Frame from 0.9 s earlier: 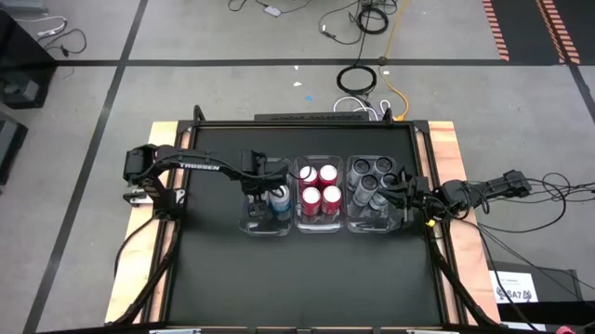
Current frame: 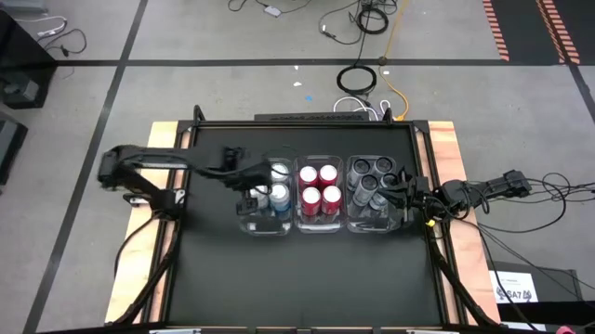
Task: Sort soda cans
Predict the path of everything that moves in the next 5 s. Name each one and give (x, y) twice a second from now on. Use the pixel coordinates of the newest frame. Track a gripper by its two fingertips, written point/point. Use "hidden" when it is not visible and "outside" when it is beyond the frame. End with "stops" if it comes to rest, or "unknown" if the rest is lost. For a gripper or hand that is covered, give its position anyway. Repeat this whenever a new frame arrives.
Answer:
robot's left gripper: (253, 177)/(256, 201) (240, 171)/(245, 195) (244, 189)/(244, 212) (239, 189)/(236, 213) (234, 193)/(227, 217) stops

